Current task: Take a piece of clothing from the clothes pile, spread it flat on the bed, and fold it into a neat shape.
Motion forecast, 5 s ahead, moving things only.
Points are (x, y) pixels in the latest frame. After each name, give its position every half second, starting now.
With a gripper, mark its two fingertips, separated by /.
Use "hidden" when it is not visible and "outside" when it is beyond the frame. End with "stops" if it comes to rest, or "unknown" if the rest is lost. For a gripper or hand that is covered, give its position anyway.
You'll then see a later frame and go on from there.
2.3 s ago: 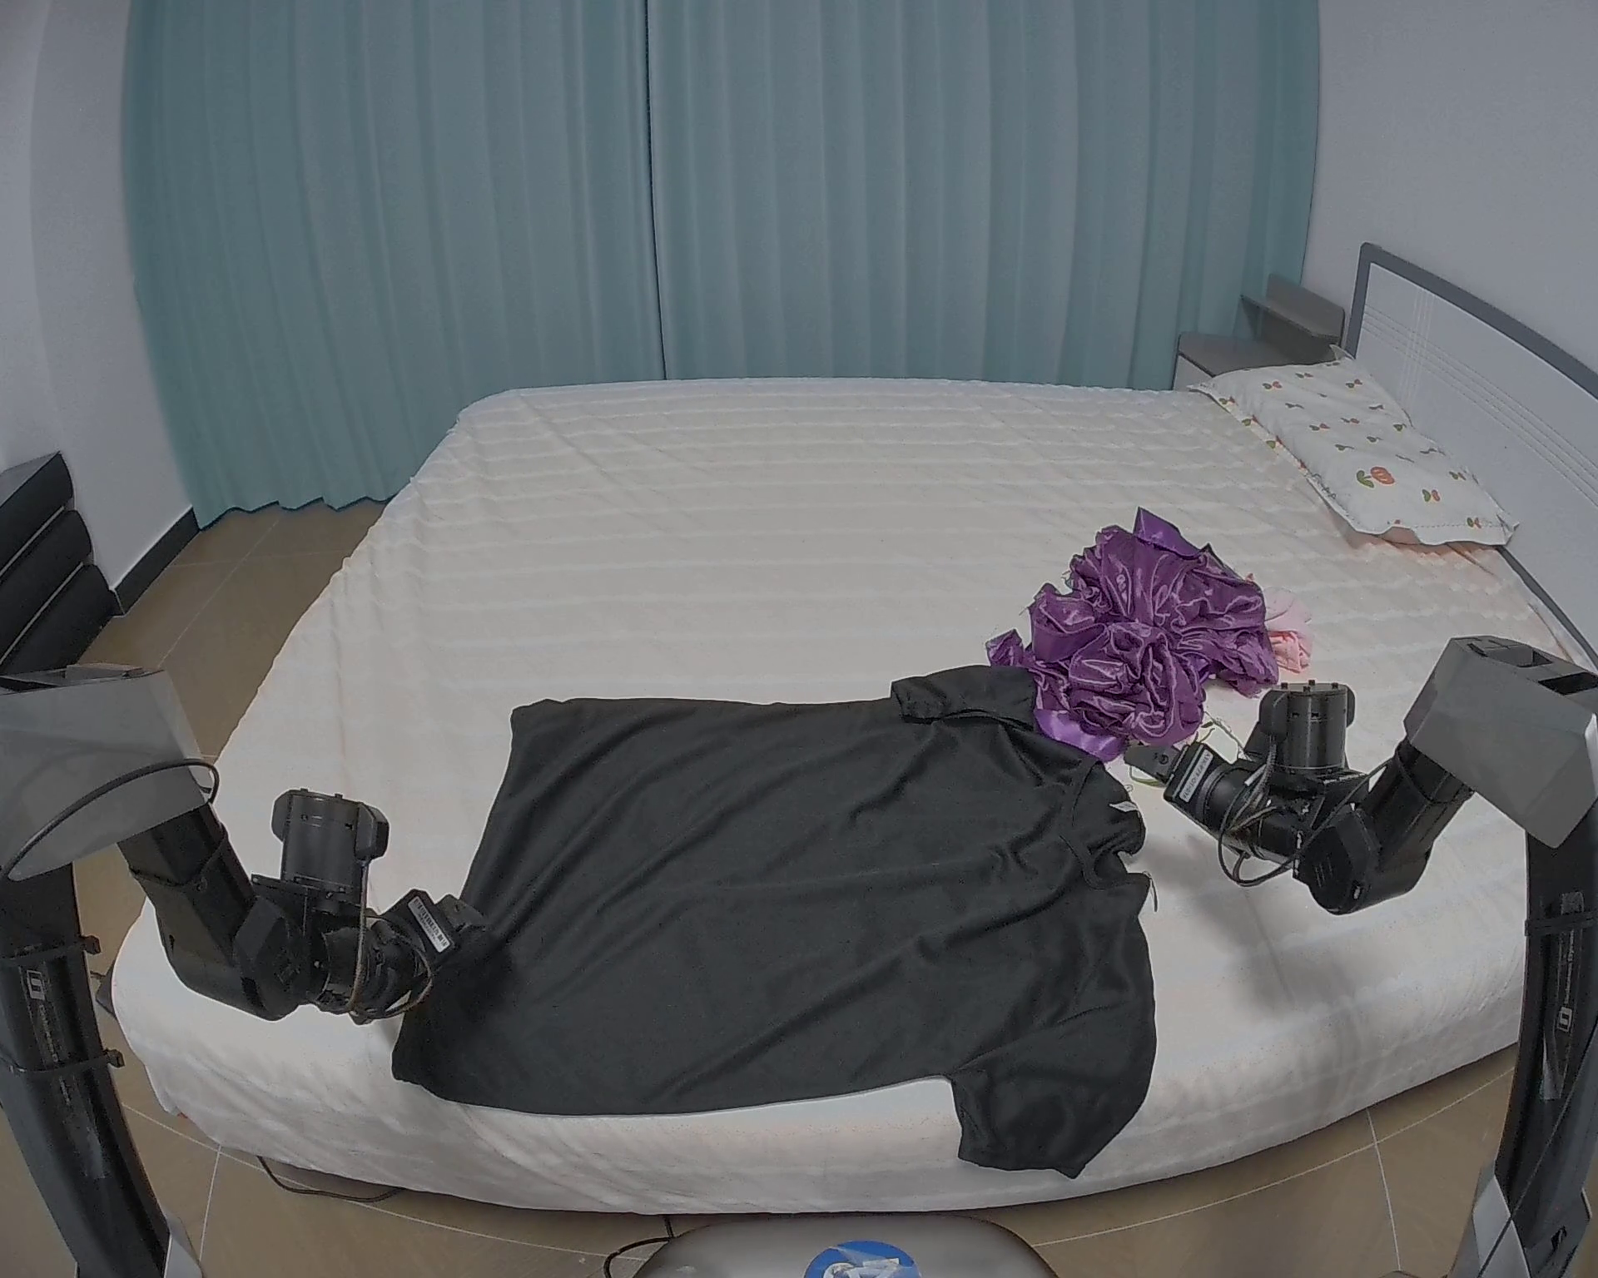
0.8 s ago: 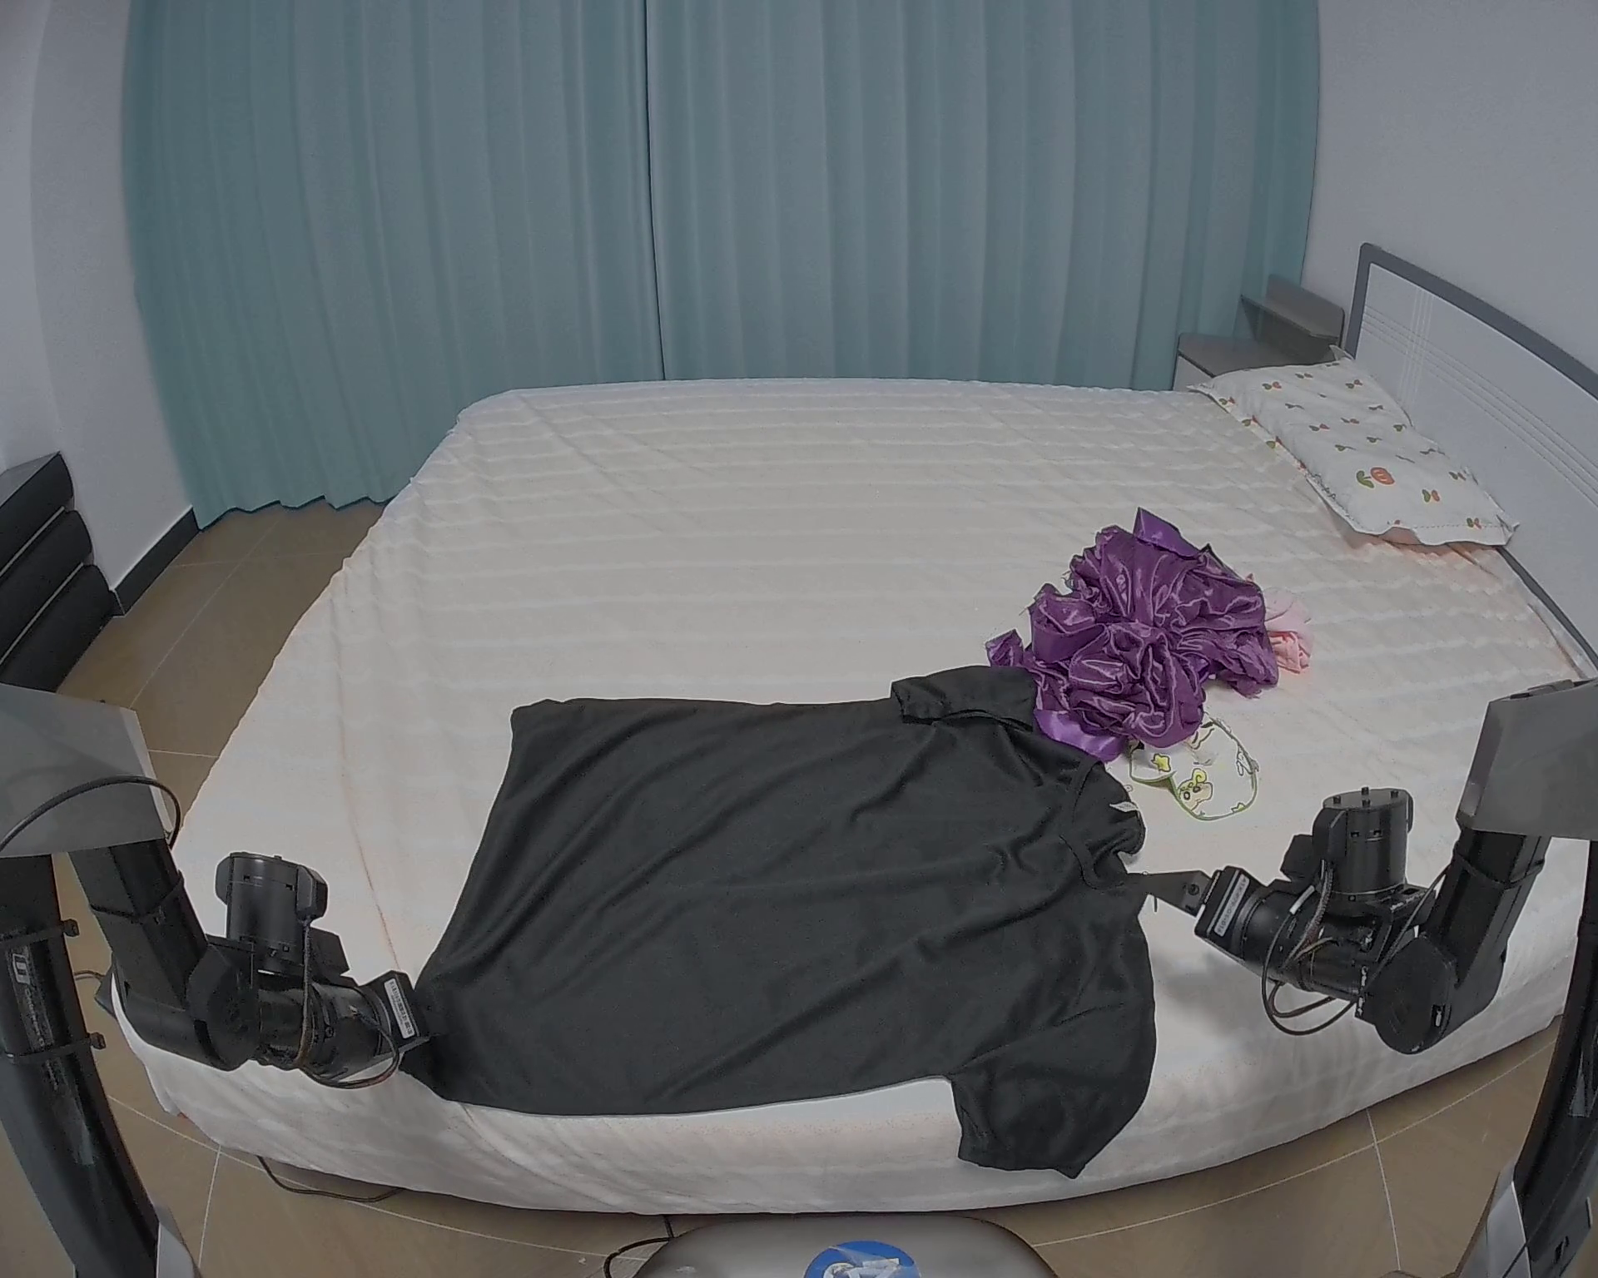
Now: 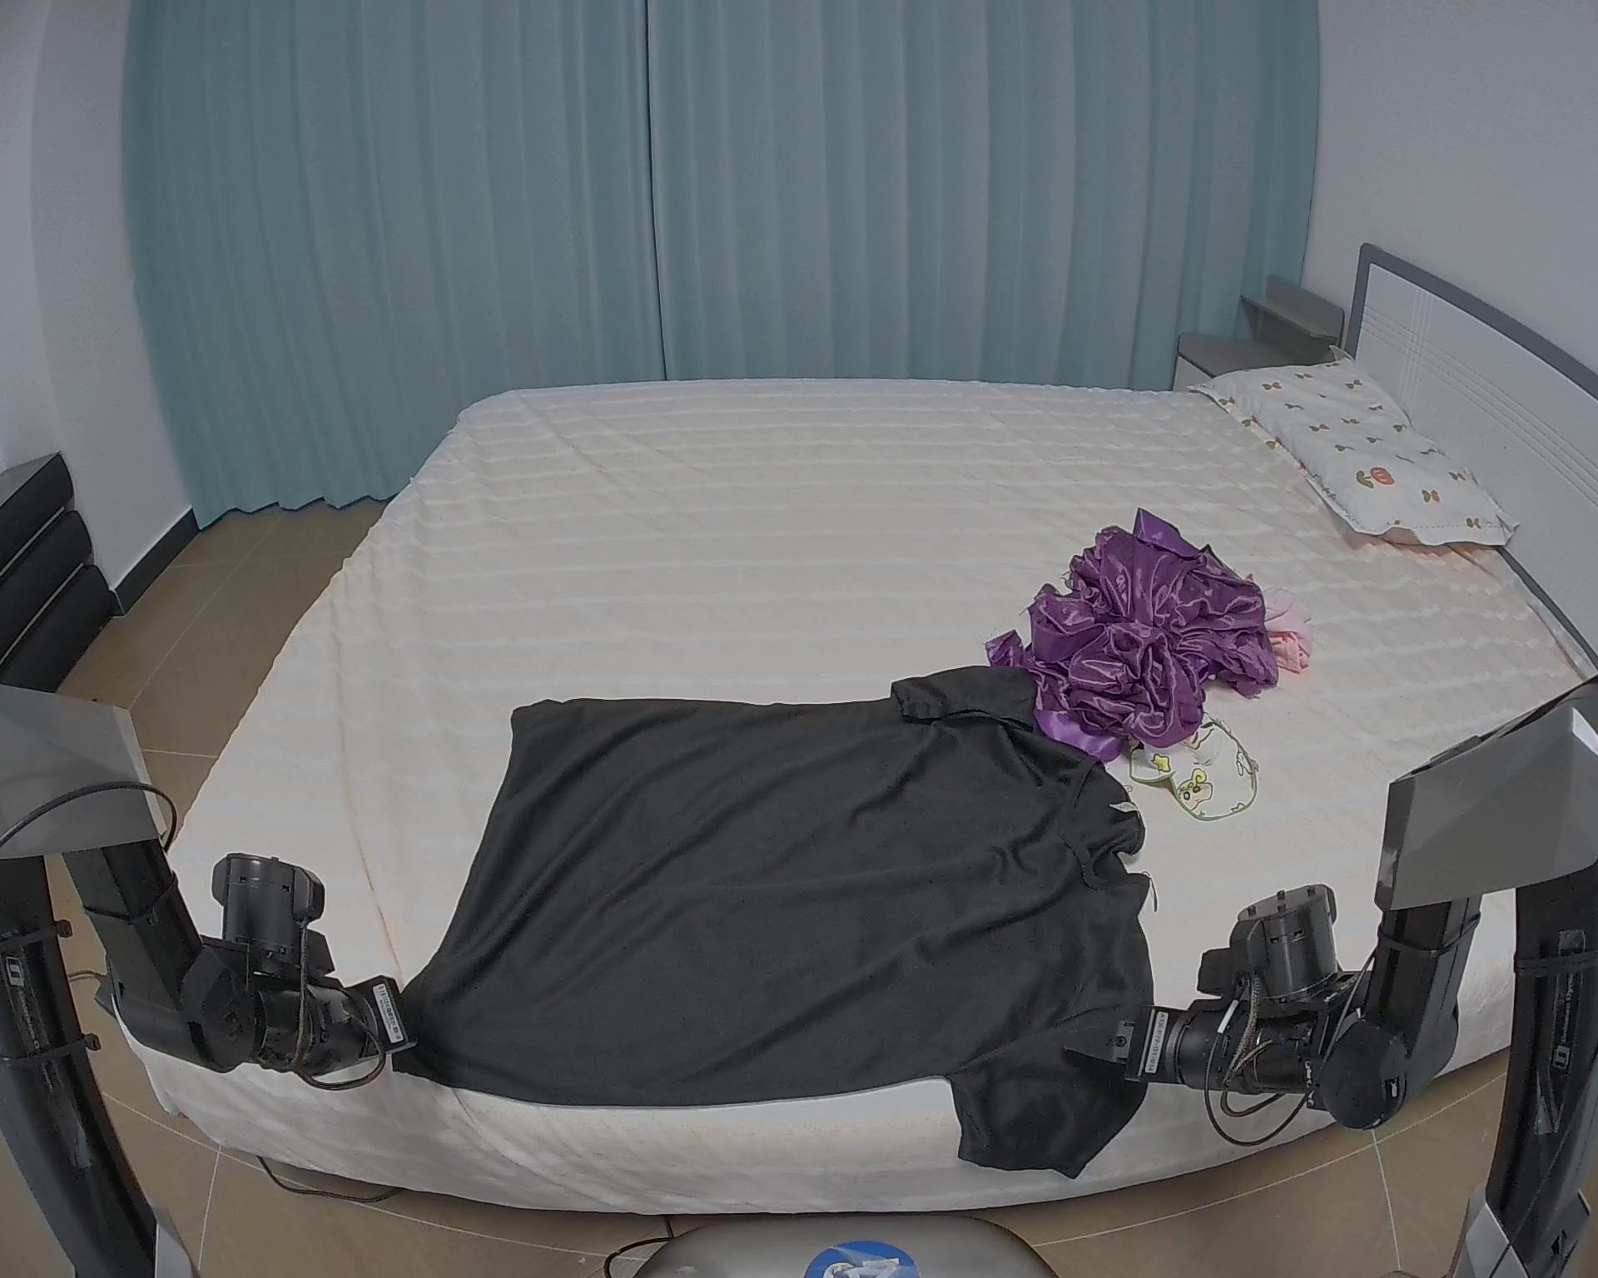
black T-shirt: (811, 904) (814, 904) (814, 919) (814, 921) (814, 921) (824, 921) (871, 926) (871, 940) (871, 953) stops
robot's left gripper: (400, 1031)/(405, 1030) (397, 1057)/(402, 1055) (393, 1089)/(399, 1088) (353, 1087)/(450, 1068) (354, 1044)/(446, 1017) (347, 1032)/(438, 1003) (350, 1024)/(438, 988) (367, 998)/(449, 949) (400, 936)/(480, 879) (469, 823)/(545, 760) (537, 802)/(613, 746)
robot's right gripper: (1077, 1035)/(1138, 1043) (1148, 1051)/(1153, 1051) (1160, 1049)/(1165, 1049) (1124, 1005)/(1199, 1017) (1149, 912)/(1195, 981) (1149, 925)/(1195, 994) (1150, 927)/(1196, 997) (1150, 928)/(1196, 997) (1149, 934)/(1195, 1003) (1143, 940)/(1191, 1008) (1133, 951)/(1183, 1017)

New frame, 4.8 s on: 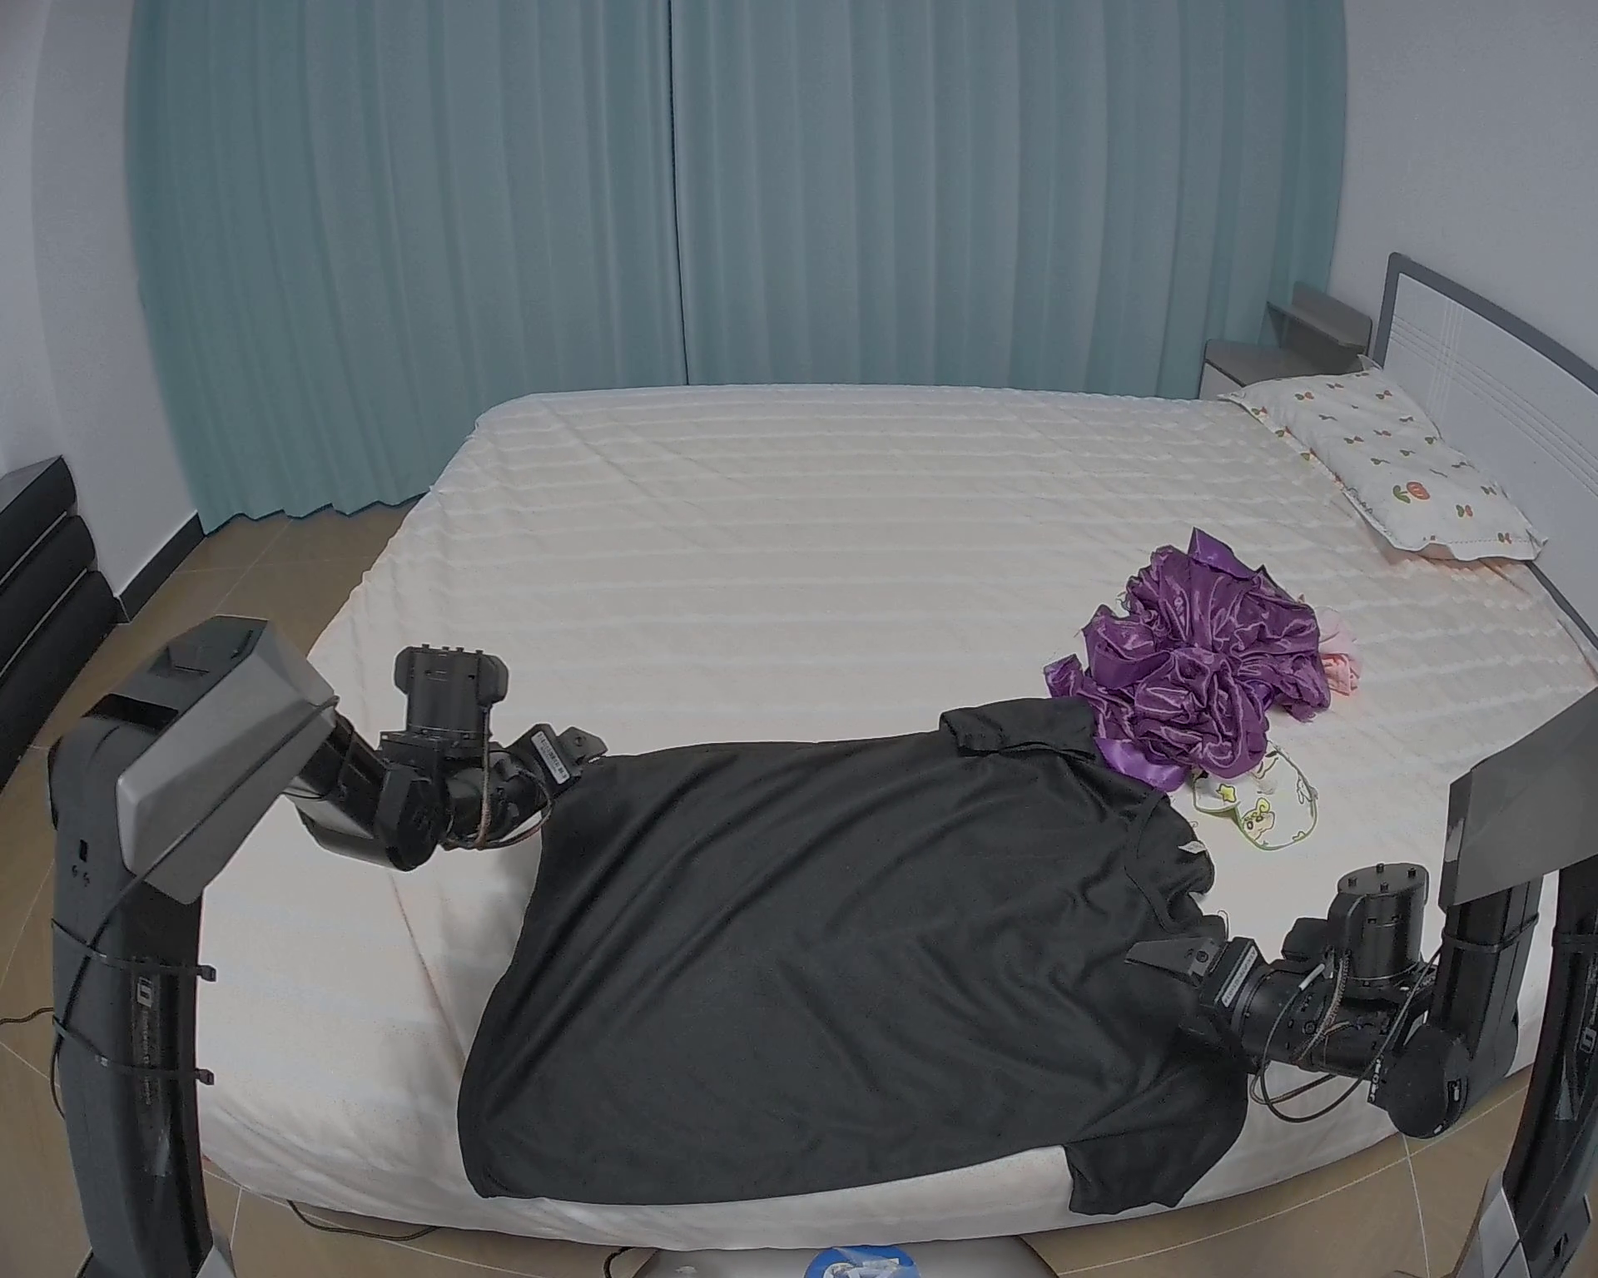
robot's left gripper: (525, 804)/(602, 746) (546, 809)/(621, 755) (569, 767)/(573, 764) (513, 712)/(517, 709) (484, 742)/(525, 706) (474, 787)/(539, 721) (452, 867)/(516, 788) (453, 943)/(508, 855) (475, 989)/(527, 899) (470, 1018)/(524, 929) (471, 1021)/(525, 933)
robot's right gripper: (1136, 948)/(1184, 1015) (1133, 950)/(1181, 1016) (1132, 957)/(1181, 1022) (1132, 957)/(1181, 1022) (1133, 953)/(1182, 1019) (1141, 907)/(1183, 980) (1106, 797)/(1154, 880) (1016, 647)/(1079, 725) (986, 697)/(1062, 747) (973, 713)/(1047, 761) (977, 715)/(1048, 763)

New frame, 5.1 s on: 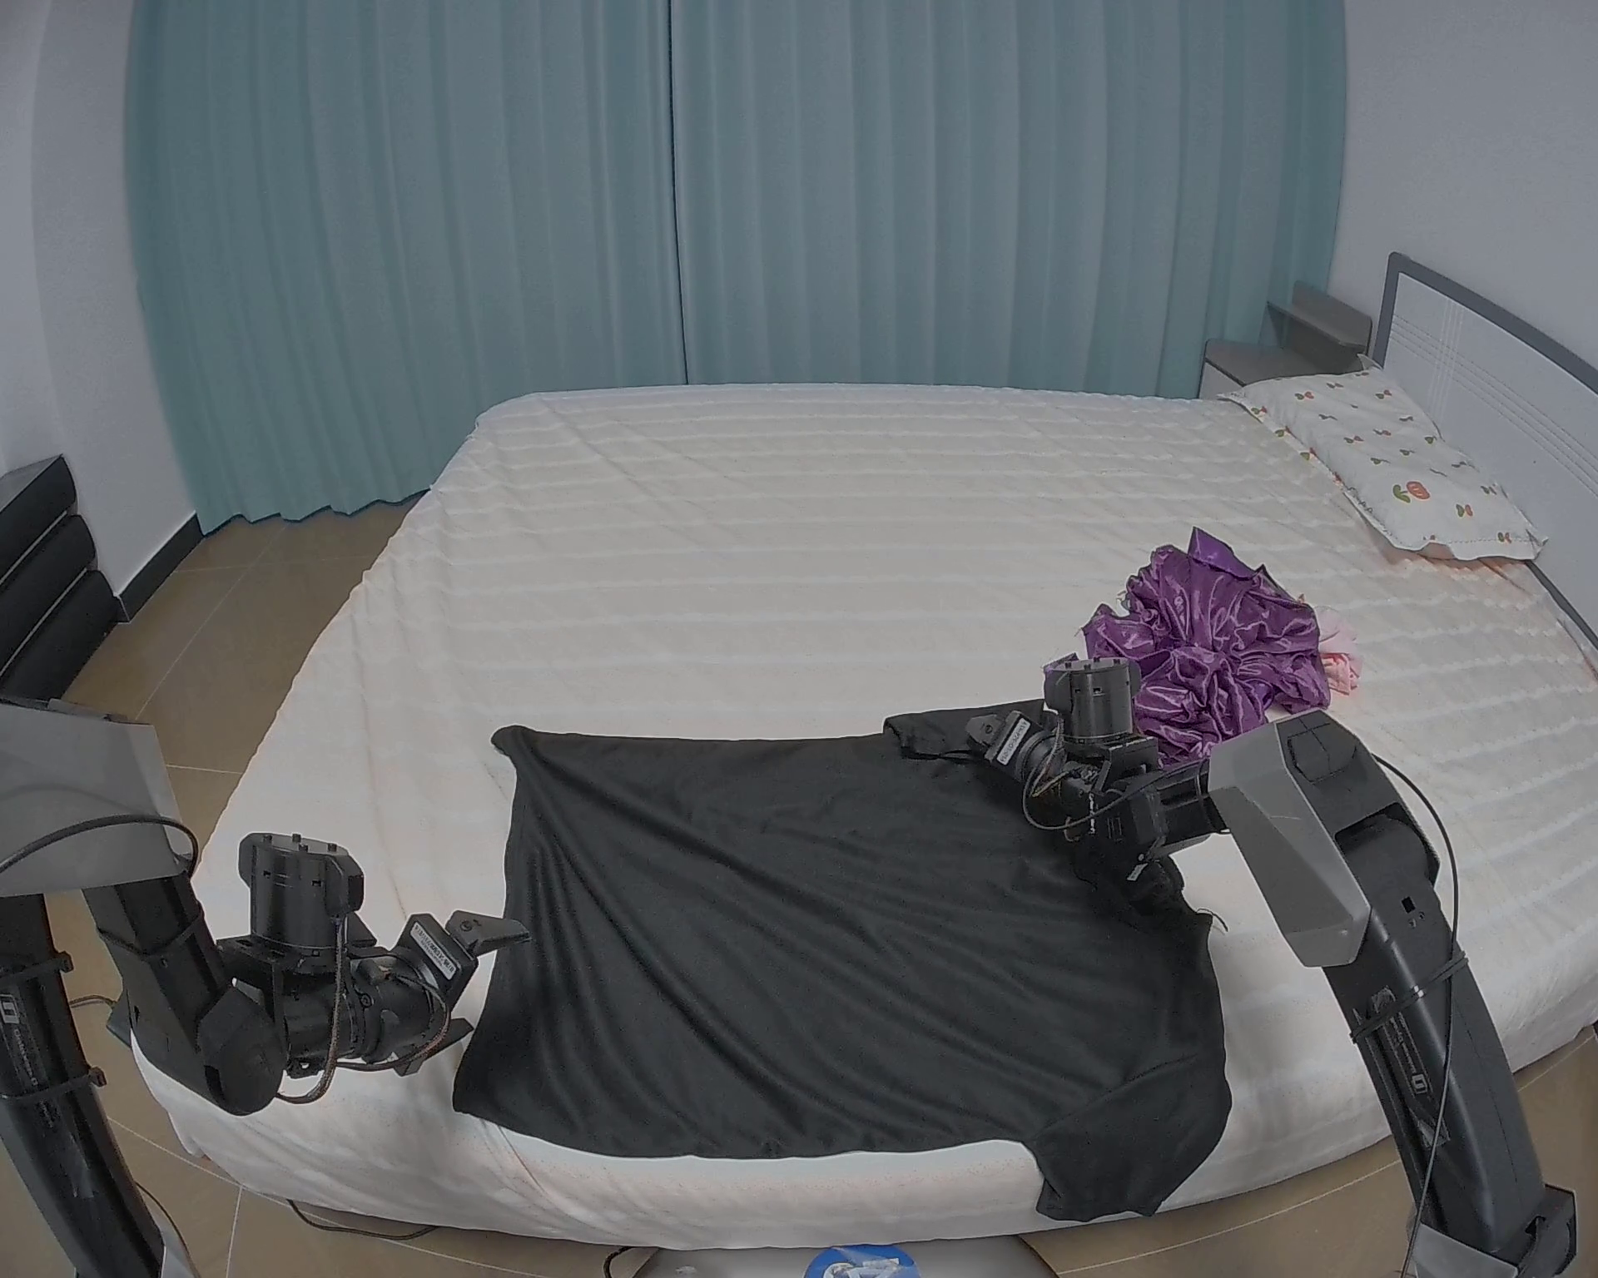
robot's left gripper: (471, 1022)/(525, 933) (471, 1022)/(525, 934) (471, 1023)/(525, 935) (470, 1024)/(525, 937) (463, 1005)/(518, 924) (459, 1058)/(526, 989) (426, 1148)/(514, 1083) (443, 1091)/(531, 1030) (454, 1098)/(543, 1041) (447, 1106)/(537, 1052) (458, 1098)/(537, 1057)
robot's right gripper: (982, 725)/(1042, 765) (1023, 701)/(1027, 704) (1006, 632)/(1019, 643) (991, 590)/(1051, 643) (1025, 641)/(1089, 697) (1083, 729)/(1152, 787) (1140, 823)/(1211, 880) (1168, 933)/(1234, 976) (1162, 975)/(1229, 1017) stops

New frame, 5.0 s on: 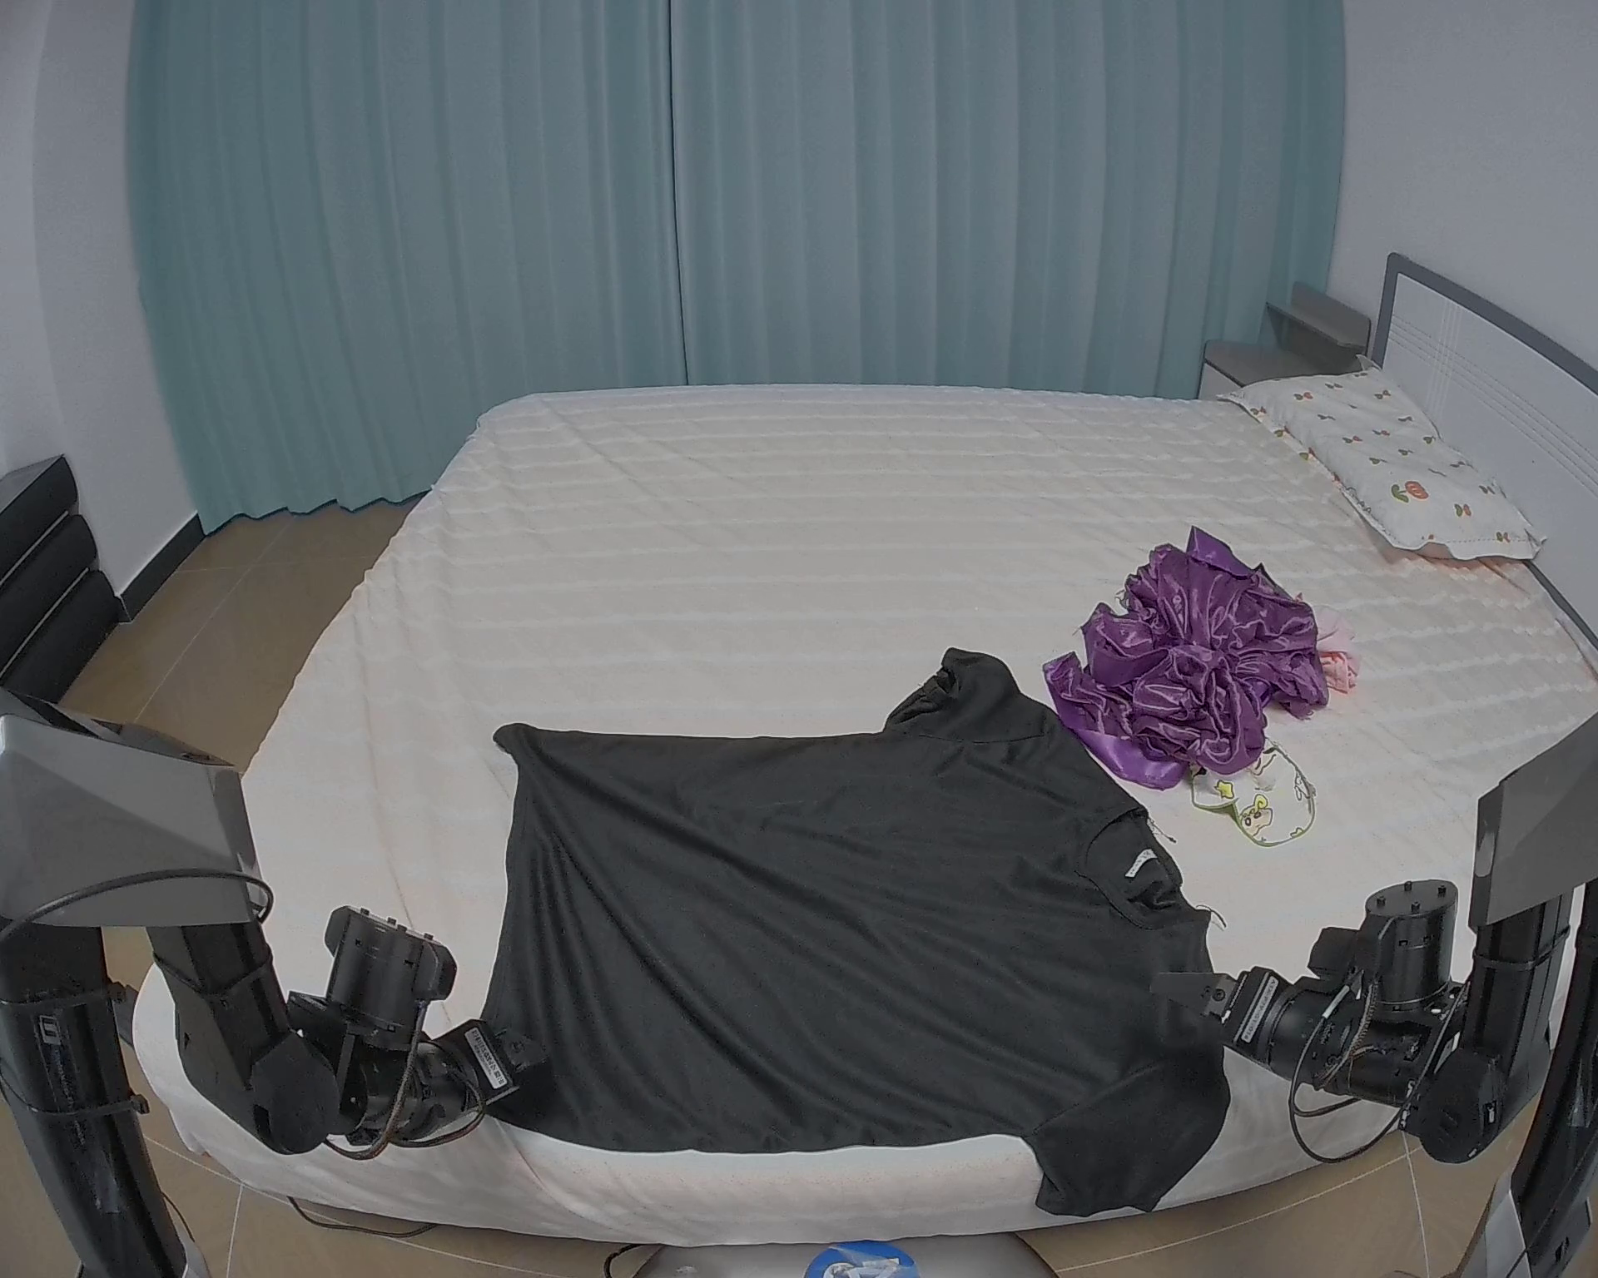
robot's left gripper: (458, 1098)/(537, 1057) (475, 1126)/(482, 1124) (451, 1158)/(458, 1157) (458, 1139)/(465, 1137) (465, 1134)/(472, 1132) (461, 1106)/(467, 1102) (461, 1101)/(467, 1098) (461, 1102)/(467, 1099) (457, 1097)/(464, 1094) (449, 1095)/(455, 1092) (435, 1136)/(442, 1135)
robot's right gripper: (1161, 976)/(1228, 1018) (1165, 1002)/(1237, 1039) (1194, 1037)/(1273, 1056) (1181, 1064)/(1260, 1078) (1165, 1099)/(1247, 1095) (1131, 1087)/(1207, 1081) (1113, 1083)/(1186, 1077) (1167, 1082)/(1175, 1082) (1194, 1063)/(1197, 1063) (1212, 1098)/(1216, 1098) (1244, 1108)/(1248, 1107)

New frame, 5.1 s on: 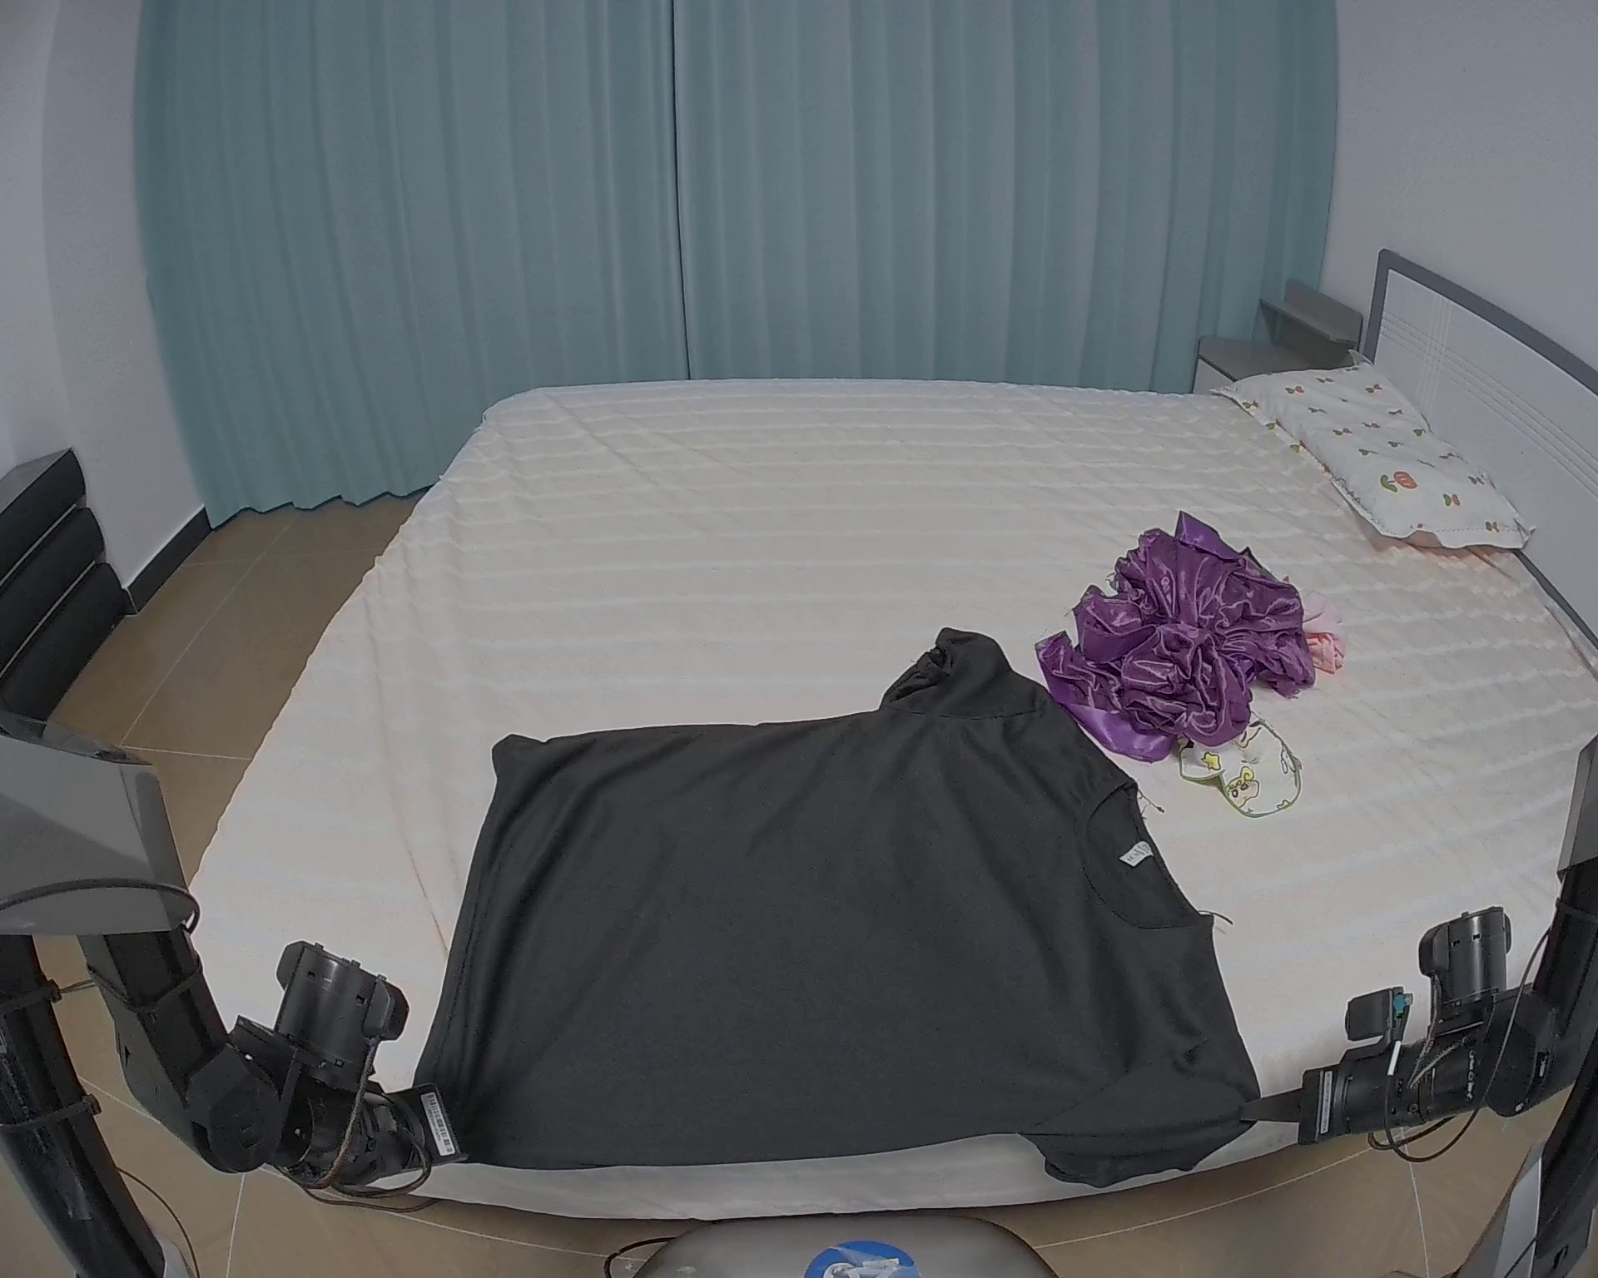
black T-shirt: (839, 939) (840, 957) (839, 954) (836, 927) (836, 909) (836, 901) stops
robot's left gripper: (432, 1148)/(439, 1146) (432, 1198)/(440, 1198) (435, 1135)/(443, 1134) (441, 1041)/(449, 1038) (423, 1000)/(430, 997) (422, 982)/(429, 979) (438, 938)/(445, 934) (465, 932)/(472, 929) (476, 926)/(482, 922) (458, 937)/(514, 900) (403, 927)/(481, 856)
robot's right gripper: (1248, 1107)/(1252, 1106) (1263, 1130)/(1266, 1129) (1269, 1074)/(1272, 1073) (1269, 1003)/(1273, 1003) (1266, 970)/(1269, 970) (1263, 959)/(1266, 959) (1236, 926)/(1239, 926) (1191, 901)/(1194, 901) (1170, 899)/(1173, 899) (1134, 882)/(1196, 900) (1171, 866)/(1228, 897)

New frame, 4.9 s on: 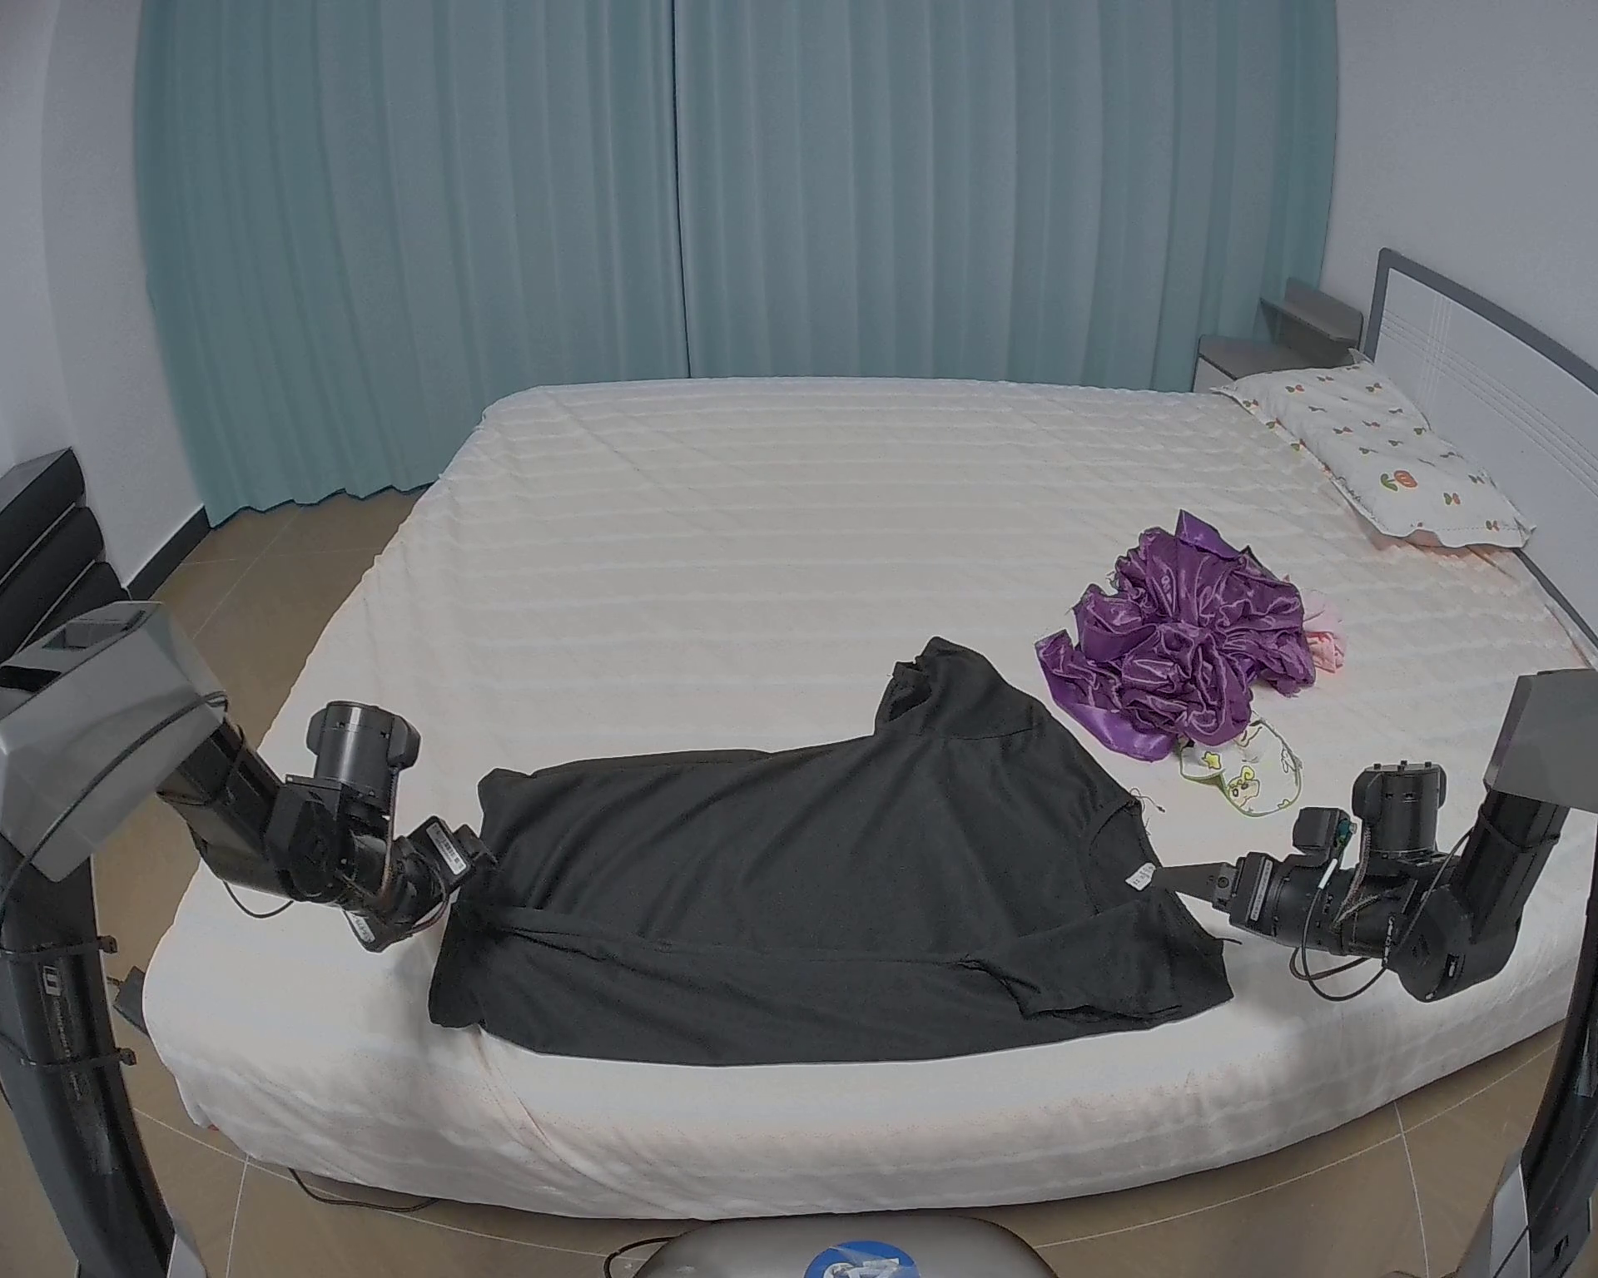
black T-shirt: (834, 889) (834, 889) (834, 889) (834, 889) (833, 889) (831, 889) (829, 891) (829, 891) (827, 902) (825, 915) (824, 924)
robot's left gripper: (408, 927)/(487, 860) (417, 971)/(495, 900) (420, 1009)/(494, 938) (432, 1048)/(508, 976) (463, 1009)/(468, 1004) (440, 1026)/(444, 1022) (434, 1028)/(439, 1024) (435, 1029)/(439, 1025) (426, 1040)/(431, 1037) (412, 1061)/(418, 1058) (389, 1090)/(446, 1063)
robot's right gripper: (1164, 868)/(1222, 896) (1200, 888)/(1255, 929) (1226, 931)/(1275, 987) (1237, 942)/(1283, 1011) (1210, 965)/(1263, 1031) (1188, 994)/(1249, 1055) (1156, 980)/(1220, 1040) (1175, 988)/(1184, 996) (1199, 1000)/(1202, 1003) (1215, 1007)/(1218, 1010) (1186, 1017)/(1225, 1049)

